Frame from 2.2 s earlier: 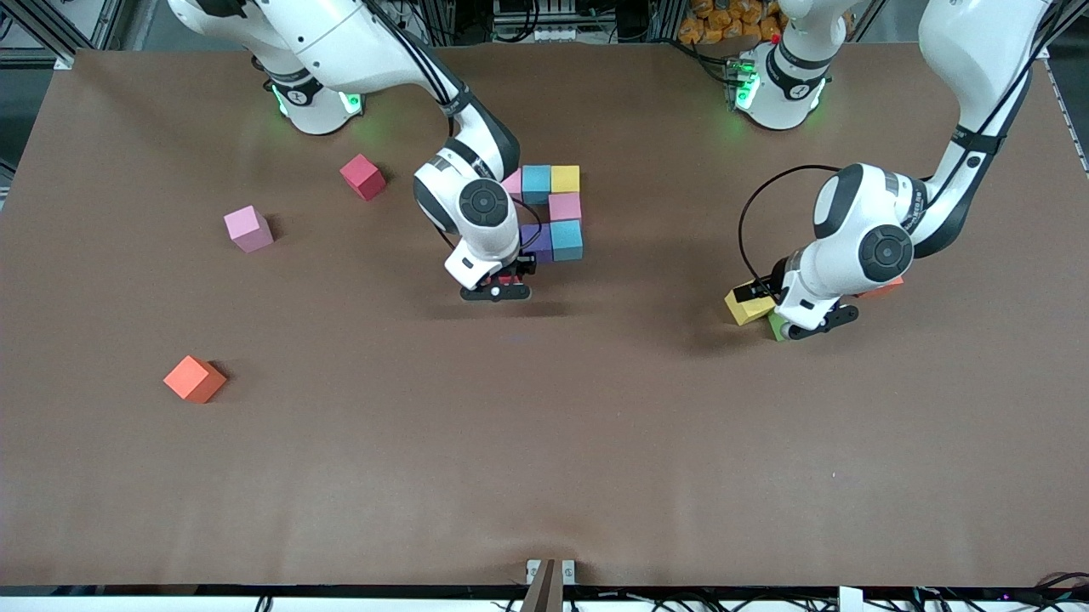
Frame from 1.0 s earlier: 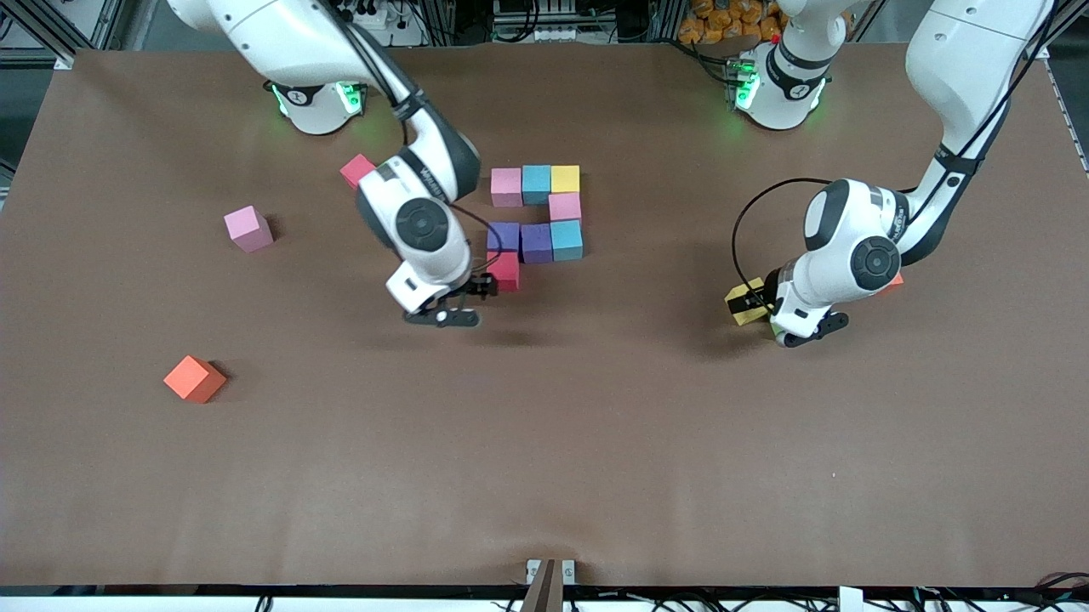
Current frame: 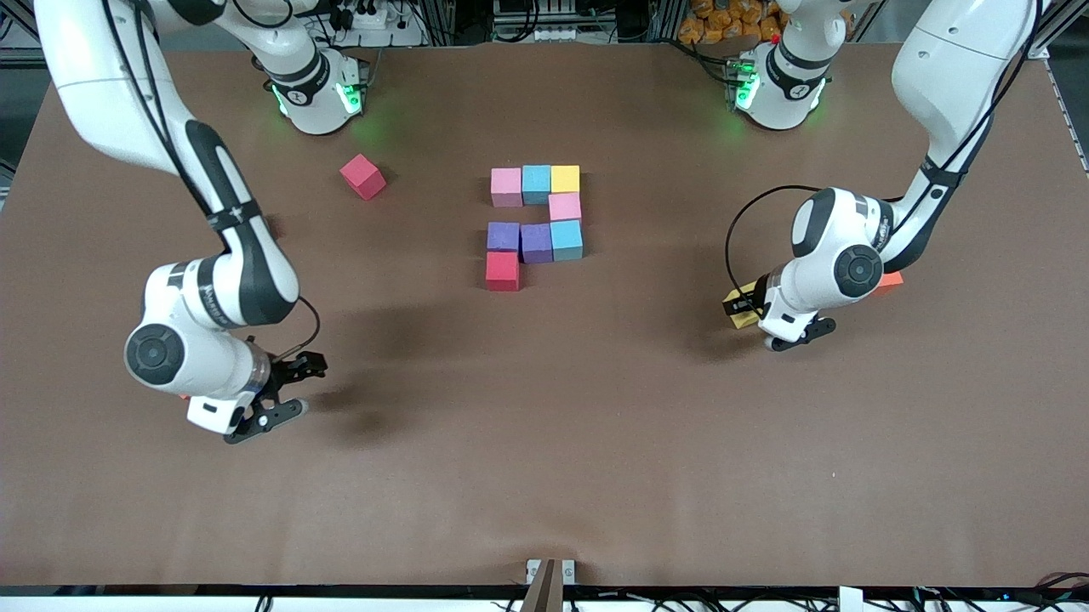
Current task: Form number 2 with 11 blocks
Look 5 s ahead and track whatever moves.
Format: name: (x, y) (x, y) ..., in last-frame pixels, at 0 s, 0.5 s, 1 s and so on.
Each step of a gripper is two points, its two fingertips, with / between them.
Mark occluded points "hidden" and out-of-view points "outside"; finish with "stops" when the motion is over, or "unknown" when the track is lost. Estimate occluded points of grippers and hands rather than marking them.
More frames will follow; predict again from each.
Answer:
yellow block: (744, 306) (676, 311) (609, 317) (550, 317) (517, 320) (502, 321) (500, 313) (503, 309) stops
robot's left gripper: (730, 308)/(754, 298) (697, 322)/(722, 315) (597, 321)/(623, 313) (530, 312)/(557, 302) (501, 316)/(527, 308) (484, 320)/(510, 313) (488, 306)/(514, 301) (489, 301)/(515, 297) (491, 301)/(516, 297) (482, 300)/(521, 295) (480, 296)/(522, 293)
robot's right gripper: (275, 394)/(319, 373) (213, 419)/(255, 388) (183, 429)/(222, 393) (186, 422)/(222, 385) (201, 413)/(233, 375) (197, 409)/(226, 369) (186, 400)/(216, 362) (180, 398)/(211, 359) (174, 400)/(205, 361) (174, 399)/(205, 361) (183, 393)/(207, 365)

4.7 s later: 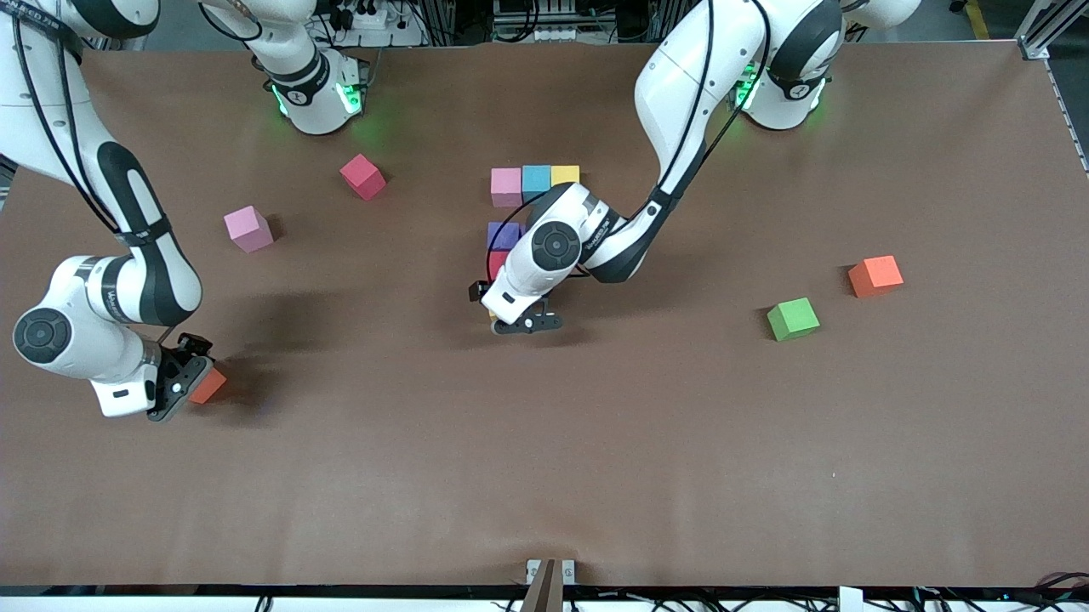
orange block: (201, 381) (205, 380) (234, 369) (277, 353) (321, 336) (367, 309) (463, 280) (523, 273) (540, 287) (539, 296) (537, 299)
robot's left gripper: (481, 299)/(523, 295) (480, 292)/(524, 292) (490, 293)/(537, 296) (596, 302)/(650, 307) (728, 311)/(780, 306) (772, 305)/(821, 297) (787, 305)/(833, 295) (792, 315)/(836, 302) (788, 319)/(831, 306) (783, 319)/(825, 307) (779, 320)/(822, 308)
robot's right gripper: (177, 398)/(207, 360) (186, 391)/(206, 366) (218, 386)/(235, 358) (264, 371)/(277, 344) (311, 349)/(326, 321) (366, 326)/(381, 298) (468, 284)/(476, 254) (528, 280)/(532, 251) (543, 299)/(544, 271) stops

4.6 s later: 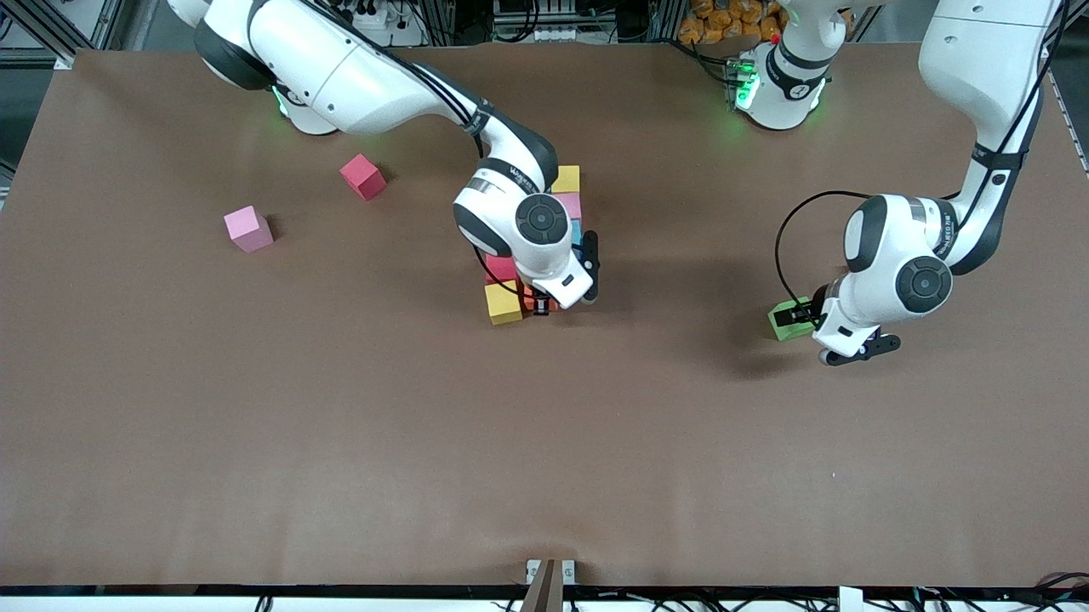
green block: (793, 320) (791, 323) (789, 327) (787, 331) (786, 334) (772, 338) (752, 339) (746, 338) (740, 338) (733, 336) (723, 333)
robot's left gripper: (783, 319)/(825, 307) (778, 321)/(819, 309) (777, 324)/(812, 314) (770, 325)/(799, 318) (778, 336)/(803, 330) (759, 343)/(783, 335) (736, 346)/(760, 334) (735, 348)/(756, 333) (728, 349)/(747, 331) (722, 348)/(739, 329) (713, 347)/(728, 325)
robot's right gripper: (541, 305)/(542, 278) (542, 305)/(543, 278) (542, 305)/(543, 278) (542, 305)/(543, 278) (533, 317)/(533, 290) stops

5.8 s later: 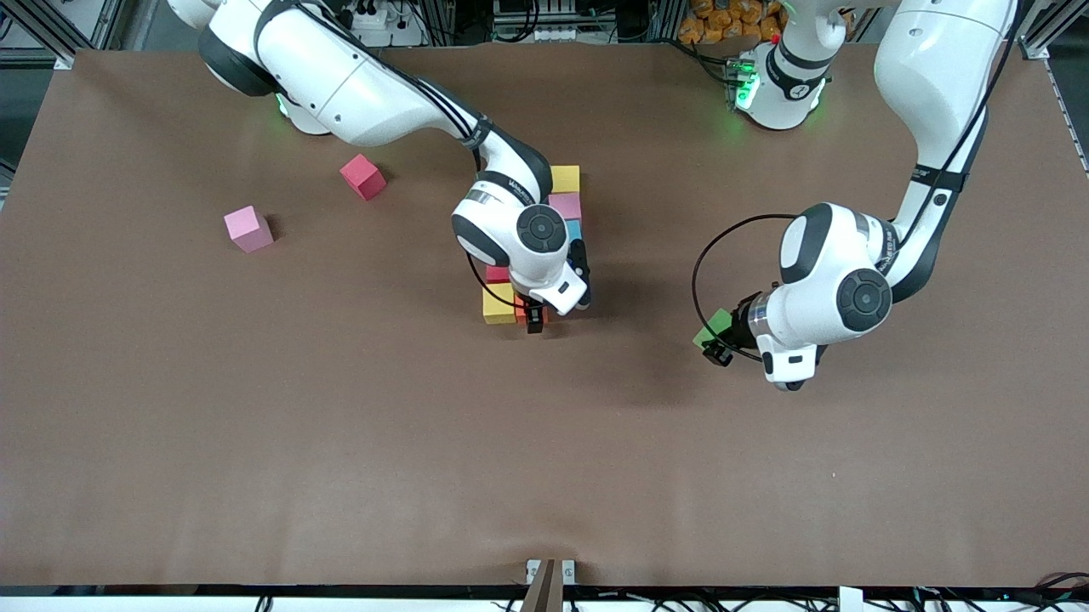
green block: (716, 332) (711, 331) (697, 324) (686, 319) (677, 316) (633, 308) (585, 299) (570, 298) stops
robot's left gripper: (707, 347)/(722, 325) (700, 346)/(715, 323) (681, 335)/(695, 311) (676, 332)/(689, 308) (670, 330)/(683, 306) (626, 327)/(634, 301) (580, 311)/(585, 286) (563, 310)/(568, 287) (569, 318)/(569, 294) stops
robot's right gripper: (531, 323)/(527, 283) (529, 322)/(526, 280) (522, 314)/(523, 272) (520, 314)/(524, 271) (490, 345)/(505, 299) (358, 386)/(405, 346) (266, 369)/(331, 362) (250, 307)/(315, 309) (227, 298)/(286, 307) (152, 286)/(221, 285) (83, 303)/(157, 290)

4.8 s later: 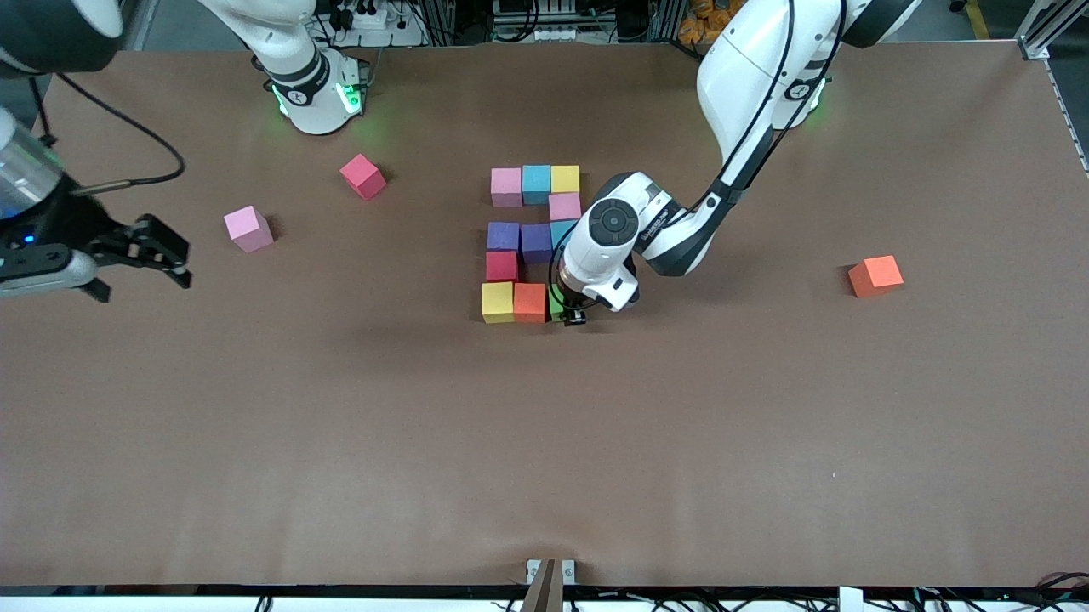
robot's left gripper: (563, 316)/(559, 293) (563, 318)/(559, 294) (562, 320)/(559, 297) (561, 320)/(558, 296) (559, 328)/(557, 289) (553, 339)/(553, 298) (547, 335)/(546, 292) (561, 309)/(570, 263) (620, 314)/(650, 271) (691, 308)/(734, 272) (774, 306)/(822, 272)
robot's right gripper: (116, 296)/(190, 284) (49, 304)/(123, 295) (35, 269)/(111, 261) (16, 241)/(90, 234) (4, 240)/(76, 234) (11, 260)/(86, 253) (9, 256)/(83, 250) (4, 252)/(77, 247) (6, 250)/(78, 246) (6, 250)/(78, 245) outside/(70, 245)

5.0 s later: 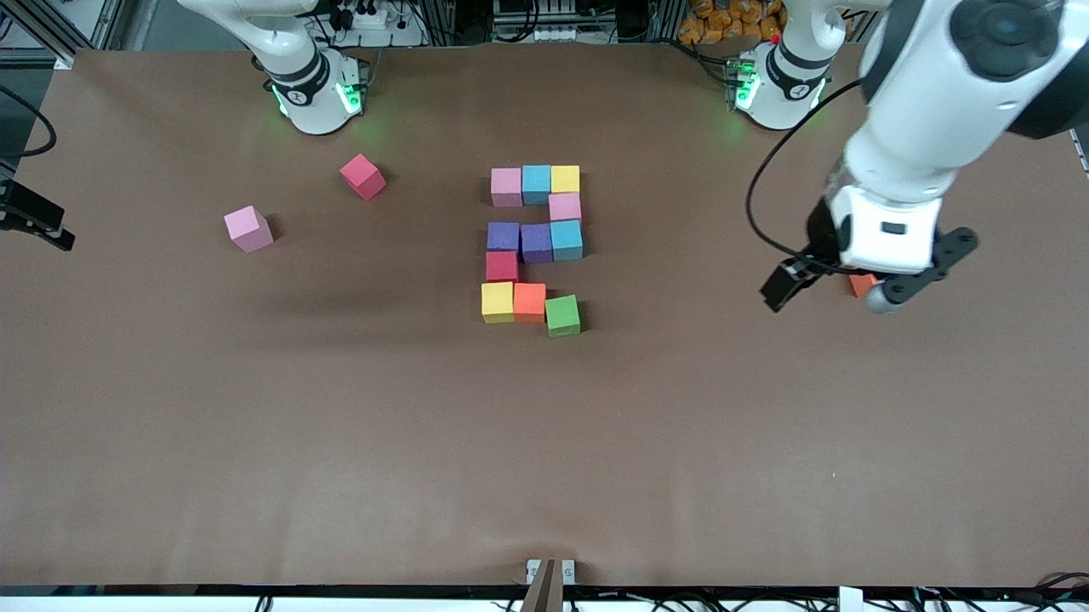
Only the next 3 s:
robot's left gripper: (773, 306)/(821, 272) (877, 275)/(932, 249) (941, 219)/(1008, 209) (954, 199)/(1025, 198) (906, 198)/(977, 196) (917, 207)/(990, 200) (920, 209)/(993, 201)

